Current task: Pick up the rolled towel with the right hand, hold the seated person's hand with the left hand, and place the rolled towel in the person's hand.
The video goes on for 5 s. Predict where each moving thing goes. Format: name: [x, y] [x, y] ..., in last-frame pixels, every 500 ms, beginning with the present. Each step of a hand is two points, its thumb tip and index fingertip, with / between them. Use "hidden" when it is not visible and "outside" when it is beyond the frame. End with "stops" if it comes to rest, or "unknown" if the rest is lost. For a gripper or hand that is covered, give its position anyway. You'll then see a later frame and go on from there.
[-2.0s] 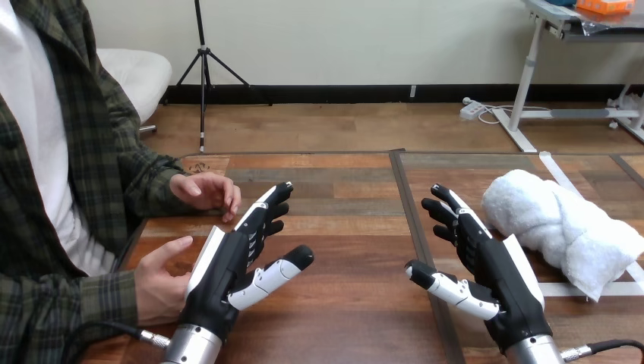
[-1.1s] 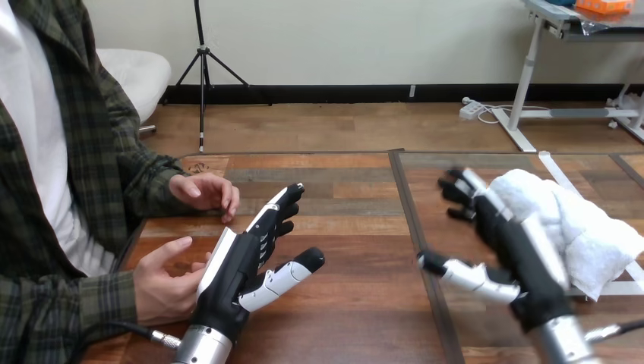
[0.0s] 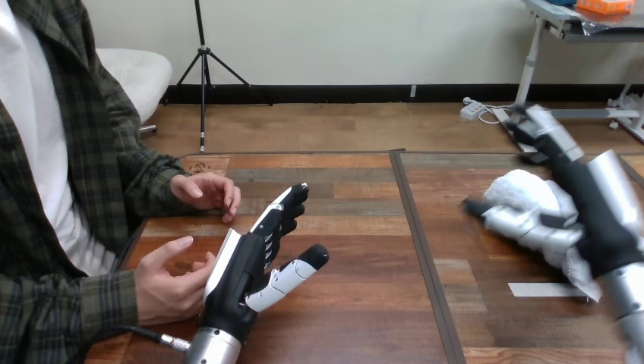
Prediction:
left robot hand: [324, 251]/[306, 185] [323, 248]/[305, 181] [325, 247]/[308, 181] [325, 249]/[309, 184] [323, 256]/[309, 190] [319, 263]/[307, 194] [316, 262]/[308, 186] [315, 264]/[310, 182] [311, 274]/[307, 190] stops
right robot hand: [465, 205]/[513, 108] [521, 167]/[583, 75] [553, 152]/[622, 74] [548, 179]/[612, 116] [544, 218]/[601, 169] [545, 237]/[602, 196] [543, 237]/[601, 199] [543, 239]/[598, 202] [540, 243]/[594, 211] [543, 249]/[591, 212] [537, 252]/[576, 204]

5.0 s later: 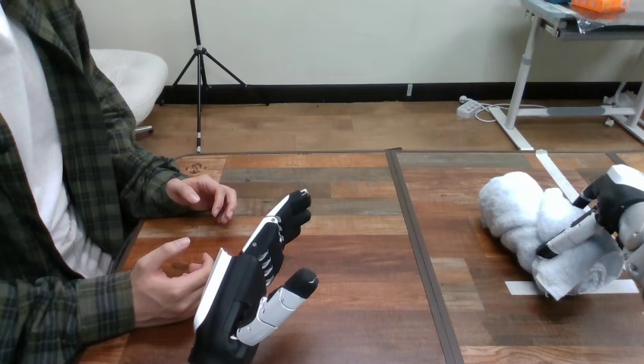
rolled white towel: [548, 234] [530, 224] [511, 214] [479, 193] [459, 188] [449, 197] [439, 206] [423, 199] [402, 197] [384, 204] [369, 198]
left robot hand: [311, 274]/[306, 191] [314, 274]/[308, 192] [317, 274]/[311, 192] [320, 281]/[309, 193] [315, 291]/[291, 195] [288, 294]/[246, 178] [260, 298]/[201, 161] [242, 293]/[173, 143] [219, 295]/[152, 156] [190, 302]/[138, 171] [175, 309]/[137, 185]
right robot hand: [537, 252]/[576, 204] [521, 242]/[560, 196] [505, 231]/[544, 188] [475, 210]/[515, 167] [456, 207]/[495, 164] [449, 218]/[487, 171] [442, 229]/[478, 179] [429, 223]/[464, 168] [411, 223]/[444, 161] [397, 235]/[426, 164] [387, 231]/[416, 153]
human hand on the left: [189, 240]/[207, 254] [188, 241]/[206, 255] [187, 241]/[205, 255] [188, 241]/[206, 255] [189, 240]/[206, 255] [193, 244]/[207, 255] [198, 247]/[207, 255] [201, 248]/[208, 255] stops

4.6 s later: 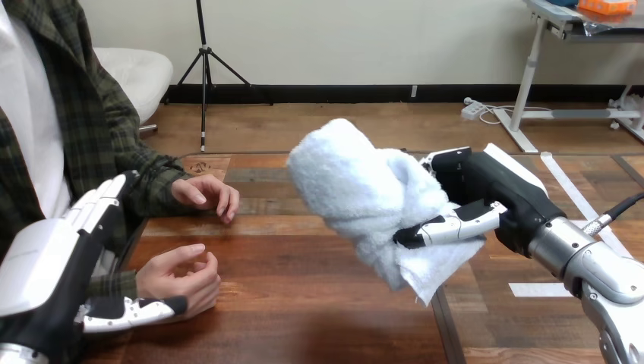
rolled white towel: [380, 206] [367, 195] [350, 194] [328, 205] [298, 227] [283, 240] [281, 250] [284, 262] [287, 267] [290, 271] [292, 274]
left robot hand: [184, 304]/[136, 174] [173, 310]/[138, 188] [165, 318]/[139, 205] [163, 328]/[139, 229] [163, 335]/[142, 242] [160, 342]/[145, 251] [157, 346]/[146, 251] [163, 343]/[156, 253] [172, 340]/[159, 254] [180, 336]/[161, 256] [190, 333]/[165, 254]
right robot hand: [394, 237]/[423, 165] [386, 229]/[414, 150] [372, 229]/[399, 146] [350, 239]/[374, 156] [321, 257]/[340, 177] [304, 266]/[320, 192] [300, 273]/[315, 202] [302, 286]/[316, 215] [305, 292]/[319, 221] [308, 295]/[321, 225] [310, 298]/[322, 227]
human hand on the left: [204, 247]/[210, 253] [206, 246]/[211, 252] [206, 245]/[211, 251] [206, 245]/[211, 251] [205, 244]/[212, 251] [201, 243]/[213, 252] [196, 241]/[216, 256] [198, 242]/[220, 260] [200, 244]/[221, 263] [201, 246]/[223, 265] [205, 243]/[230, 266]

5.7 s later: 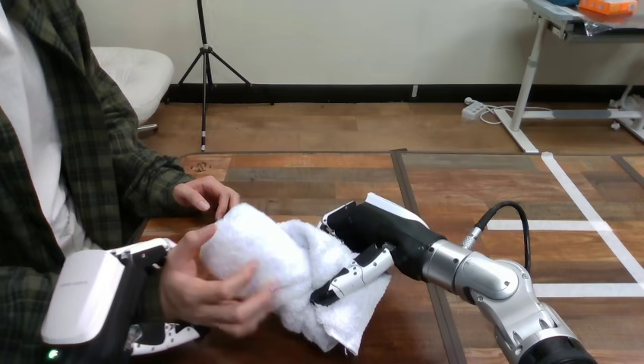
rolled white towel: [293, 277] [297, 275] [301, 274] [302, 274] [290, 275] [280, 275] [278, 273] [276, 270] [277, 264] [275, 255] [273, 255]
left robot hand: [206, 329]/[177, 247] [215, 333]/[185, 250] [223, 338]/[194, 252] [230, 341]/[201, 253] [231, 338]/[203, 250] [231, 335]/[204, 248] [227, 331]/[205, 247] [223, 327]/[205, 246] [221, 320]/[206, 241] stops
right robot hand: [312, 298]/[322, 226] [315, 297]/[326, 226] [318, 295]/[329, 226] [318, 295]/[329, 225] [306, 296]/[315, 225] [295, 297]/[302, 225] [291, 296]/[300, 223] [287, 295]/[297, 221] [285, 290]/[295, 216] [283, 281]/[294, 206] [279, 276]/[291, 204]
human hand on the left: [215, 227]/[255, 265] [225, 230]/[271, 273] [235, 233]/[288, 281] [244, 234]/[303, 287] [248, 230]/[307, 285] [251, 227]/[312, 286] [256, 226]/[315, 301] [260, 225]/[318, 317] [265, 220]/[322, 313] [261, 229]/[321, 300] [257, 232]/[316, 295]
human hand on the right: [207, 207]/[233, 216] [208, 208]/[233, 217] [208, 209]/[233, 218] [208, 209]/[233, 219] [209, 210]/[234, 217] [209, 211]/[235, 215] [209, 211]/[236, 212] [208, 210]/[238, 208] [206, 208]/[235, 203] stops

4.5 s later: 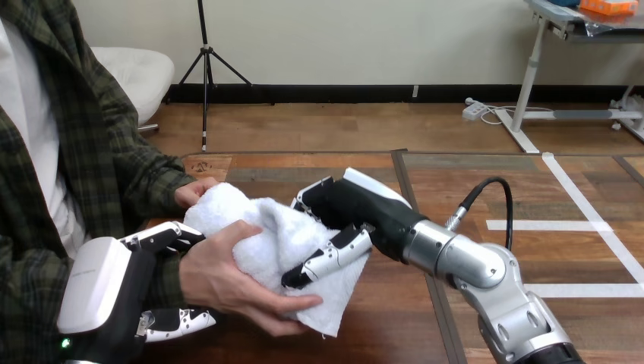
rolled white towel: [275, 255] [273, 255] [272, 255] [272, 260] [272, 266] [270, 269] [268, 273] [268, 275] [268, 267] [273, 260] [281, 254]
left robot hand: [220, 315]/[204, 237] [221, 316]/[203, 239] [221, 317]/[202, 241] [222, 323]/[203, 248] [222, 329]/[204, 255] [221, 330]/[203, 256] [219, 331]/[201, 259] [218, 330]/[200, 258] [220, 323]/[202, 251] [232, 318]/[211, 244] [251, 314]/[223, 239]
right robot hand: [283, 281]/[294, 206] [279, 276]/[291, 204] [275, 271]/[288, 202] [274, 276]/[286, 206] [274, 283]/[285, 211] [272, 285]/[283, 214] [266, 278]/[280, 218] [261, 256]/[276, 220] [269, 231]/[274, 209] [288, 216]/[288, 191] [314, 208]/[312, 168]
human hand on the left: [261, 229]/[321, 300] [257, 232]/[316, 295] [253, 235]/[312, 290] [253, 241]/[310, 295] [254, 248]/[308, 303] [252, 250]/[305, 305] [249, 254]/[299, 311] [247, 254]/[295, 318] [245, 247]/[292, 311] [250, 242]/[296, 309] [260, 240]/[304, 311]
human hand on the right: [203, 205]/[230, 198] [204, 206]/[235, 200] [204, 206]/[239, 203] [205, 207]/[238, 205] [205, 208]/[236, 208] [206, 208]/[236, 210] [207, 209]/[236, 211] [207, 209]/[236, 211] [205, 208]/[238, 206] [206, 209]/[238, 203] [209, 211]/[237, 201]

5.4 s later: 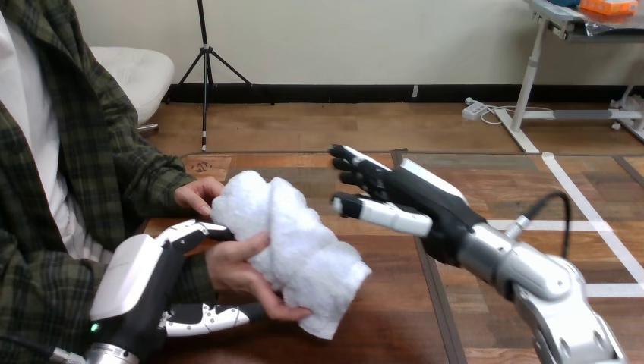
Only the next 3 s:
rolled white towel: [288, 249] [303, 246] [297, 228] [266, 188] [266, 181] [316, 165] [356, 153]
left robot hand: [266, 311]/[232, 234] [281, 310]/[226, 202] [293, 294]/[248, 175] [305, 288]/[263, 168] [311, 294]/[276, 177] [318, 289]/[295, 179] [323, 285]/[310, 181]
right robot hand: [334, 202]/[331, 150] [364, 213]/[359, 161] [376, 227]/[371, 173] [379, 240]/[374, 184] [384, 255]/[379, 199] [396, 251]/[385, 190] [406, 248]/[390, 183]
human hand on the left: [269, 238]/[310, 313] [287, 231]/[319, 296] [281, 212]/[310, 252] [252, 195]/[282, 202] [228, 180]/[272, 194] [225, 201]/[257, 207] [221, 217]/[245, 218]
human hand on the right: [211, 213]/[236, 199] [209, 208]/[241, 197] [215, 189]/[261, 166] [215, 187]/[251, 149] [229, 161]/[255, 147] [280, 143]/[295, 142] [321, 129]/[327, 138]

